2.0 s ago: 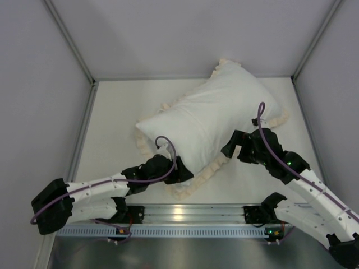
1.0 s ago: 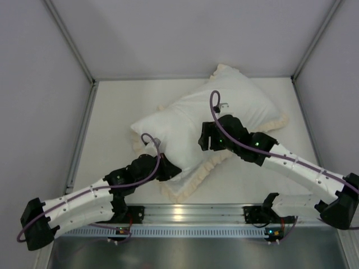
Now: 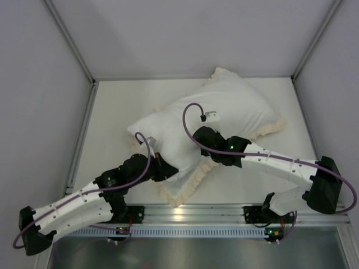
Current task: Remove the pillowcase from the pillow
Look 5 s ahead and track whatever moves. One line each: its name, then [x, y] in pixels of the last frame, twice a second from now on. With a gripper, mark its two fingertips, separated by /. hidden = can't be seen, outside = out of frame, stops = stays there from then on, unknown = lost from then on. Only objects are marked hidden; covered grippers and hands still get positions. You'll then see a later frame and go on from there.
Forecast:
white pillow: [203, 122] [186, 129] [175, 134] [180, 135] [194, 131] [198, 132] [198, 135] stops
ruffled white and grey pillowcase: [211, 126] [216, 132] [215, 132] [216, 129] [222, 122] [223, 119] stops
robot's left gripper: [177, 170]/[177, 170] [169, 165]/[169, 165] [142, 162]/[142, 162] [149, 171]/[149, 171] [172, 178]/[172, 178] [182, 191]/[183, 191] [179, 198]/[179, 198] stops
robot's right gripper: [203, 145]/[206, 144] [215, 137]/[216, 137] [231, 125]/[231, 126] [233, 130]/[239, 132] [214, 154]/[228, 155] [213, 160]/[227, 162] [179, 137]/[196, 132] [173, 113]/[189, 100] [186, 123]/[199, 111] [176, 127]/[189, 114] [174, 128]/[185, 117]

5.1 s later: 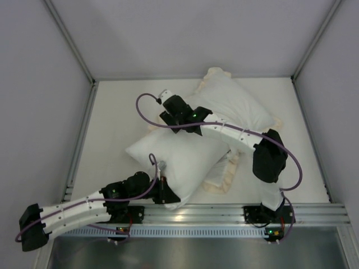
white pillow: [197, 137] [198, 137] [205, 141] [204, 146] [202, 149] [194, 146] [177, 148] [165, 153] [170, 155] [167, 153] [152, 142]
ruffled white and grey pillowcase: [223, 119] [225, 118] [245, 139] [244, 145] [241, 150] [239, 153] [231, 161] [221, 165] [216, 167] [211, 164] [198, 150]
robot's left gripper: [179, 200]/[180, 200] [180, 199]/[181, 199] [170, 184]/[170, 184] [161, 188]/[161, 188] [163, 186]/[164, 186] [161, 181]/[161, 181] [125, 165]/[125, 165] [110, 168]/[111, 168] [120, 171]/[139, 168] [123, 165]/[139, 162] [126, 156]/[127, 156]
robot's right gripper: [175, 124]/[185, 115] [188, 108]/[189, 108] [240, 98]/[240, 98] [234, 107]/[246, 108] [225, 140]/[245, 141] [234, 149]/[237, 149] [245, 153]/[246, 154] [228, 147]/[238, 150] [212, 155]/[231, 155] [204, 157]/[221, 157] [188, 139]/[205, 136]

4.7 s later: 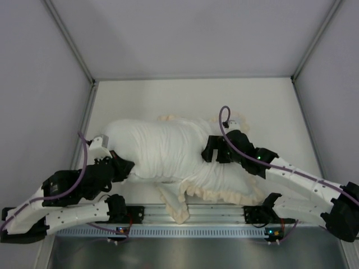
white pillow: [166, 152] [152, 141] [155, 141] [155, 141] [155, 141] [155, 141] [151, 143] [131, 157] [142, 158] [154, 155] [150, 148]
ruffled white and grey pillowcase: [210, 163] [198, 147] [200, 143] [200, 143] [200, 143] [201, 143] [204, 140] [203, 157] [203, 169] [207, 167] [199, 151]
robot's left gripper: [132, 163]/[132, 163] [122, 157]/[123, 156] [122, 159]/[123, 159] [121, 158]/[121, 158] [120, 158]/[121, 158] [118, 160]/[119, 160] [111, 163]/[112, 163] [83, 162]/[83, 162] [84, 155]/[84, 155] [110, 161]/[110, 161] [108, 164]/[109, 164]
robot's right gripper: [201, 155]/[218, 154] [180, 121]/[199, 116] [227, 138]/[244, 145] [248, 153]/[259, 169] [242, 154]/[247, 166] [250, 159]/[250, 160] [263, 112]/[264, 112] [311, 101]/[311, 101] [269, 75]/[274, 85] [235, 147]/[235, 147] [205, 169]/[206, 169]

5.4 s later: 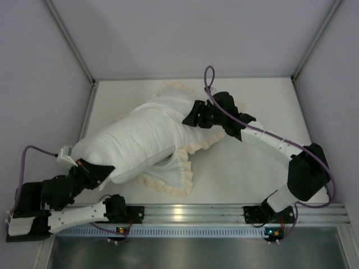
white pillow: [139, 140] [138, 140] [137, 141] [137, 141] [138, 141] [142, 139] [147, 135] [153, 131] [147, 131] [128, 166] [156, 155]
ruffled white and grey pillowcase: [183, 129] [184, 129] [184, 129] [184, 129] [184, 129] [196, 122] [217, 110] [237, 98] [252, 89] [288, 102] [277, 96]
robot's left gripper: [112, 167]/[112, 167] [110, 169]/[111, 168] [111, 169]/[111, 169] [111, 169]/[111, 169] [112, 170]/[113, 170] [103, 168]/[103, 168] [87, 165]/[87, 165] [82, 164]/[82, 163] [75, 161]/[74, 160] [60, 159]/[60, 158] [103, 159]/[103, 158]
robot's right gripper: [183, 123]/[191, 123] [223, 124]/[235, 134] [228, 112]/[230, 124] [229, 101]/[232, 110] [216, 110]/[220, 117] [234, 103]/[234, 103] [279, 82]/[280, 82] [307, 32]/[307, 32] [318, 16]/[318, 16] [357, 11]/[358, 11] [257, 46]/[258, 46]

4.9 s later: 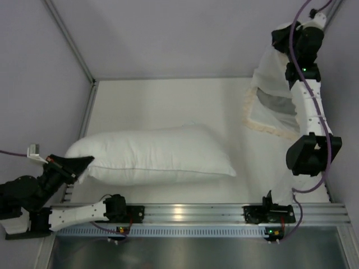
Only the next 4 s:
white pillow: [152, 156] [185, 149] [186, 148] [186, 148] [177, 143] [159, 131] [152, 123] [155, 119] [156, 117]
ruffled white and grey pillowcase: [279, 93] [267, 121] stops
robot's left gripper: [91, 157]/[92, 157] [130, 173]/[130, 172] [127, 170]/[127, 170] [129, 171]/[134, 169] [126, 174]/[139, 168] [122, 178]/[130, 170] [134, 178]/[143, 171] [152, 184]/[166, 182] [165, 188]/[179, 187]
robot's right gripper: [274, 32]/[274, 32] [239, 90]/[255, 97] [248, 111]/[266, 117] [212, 159]/[225, 158] [181, 178]/[196, 174] [161, 155]/[176, 154] [169, 127]/[183, 130] [197, 126]/[214, 129] [224, 154]/[243, 158]

